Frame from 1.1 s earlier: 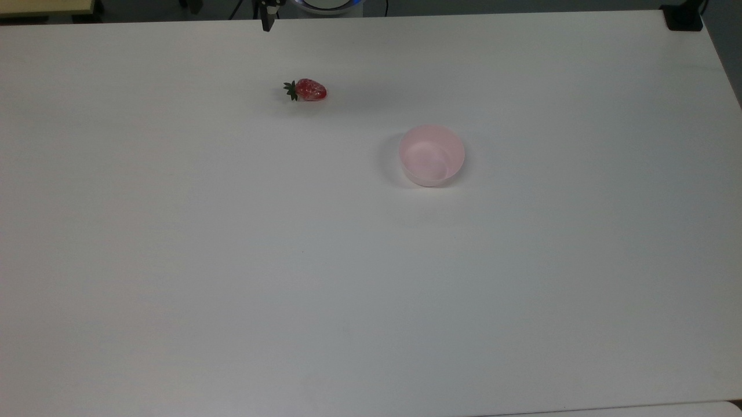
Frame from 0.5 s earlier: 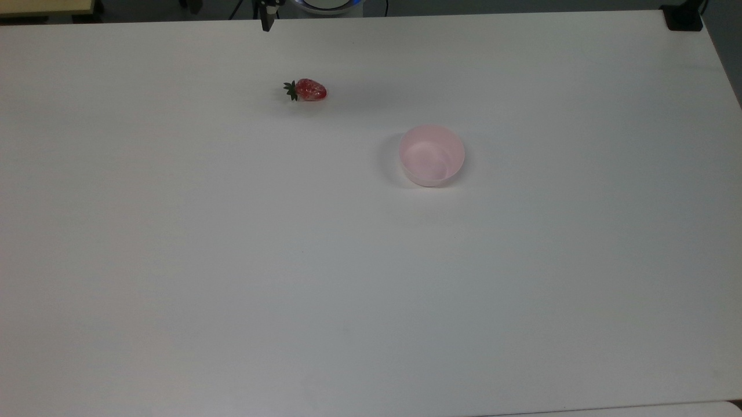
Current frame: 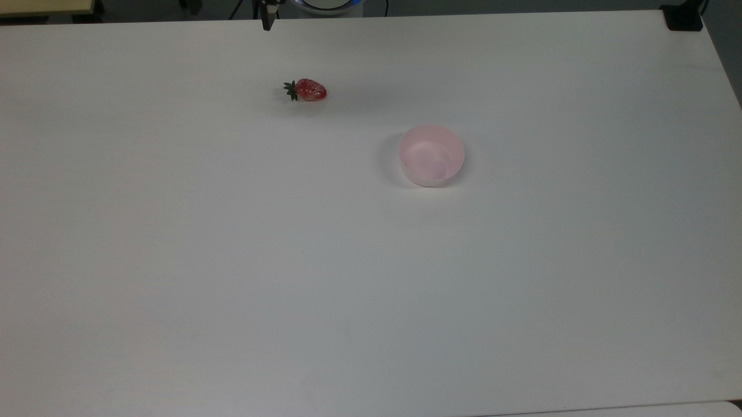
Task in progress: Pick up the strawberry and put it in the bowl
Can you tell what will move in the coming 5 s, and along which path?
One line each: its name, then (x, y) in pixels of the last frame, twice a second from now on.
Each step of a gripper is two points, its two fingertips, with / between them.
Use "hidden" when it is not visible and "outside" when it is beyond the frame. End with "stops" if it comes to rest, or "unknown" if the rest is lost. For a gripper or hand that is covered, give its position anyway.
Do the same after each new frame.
red strawberry: (307, 90) (307, 90) (307, 90) (308, 90) (310, 90) (313, 90) (316, 89) (359, 109) (415, 142) (424, 158) (424, 158)
gripper: (197, 8)/(263, 30) (204, 12)/(271, 11) (249, 48)/(302, 44) (283, 83)/(331, 88) (299, 103)/(342, 110) (304, 106)/(336, 110) (299, 104)/(333, 109) (346, 130)/(385, 138) (401, 169)/(437, 180) (406, 168)/(457, 183) (352, 106)/(408, 131)

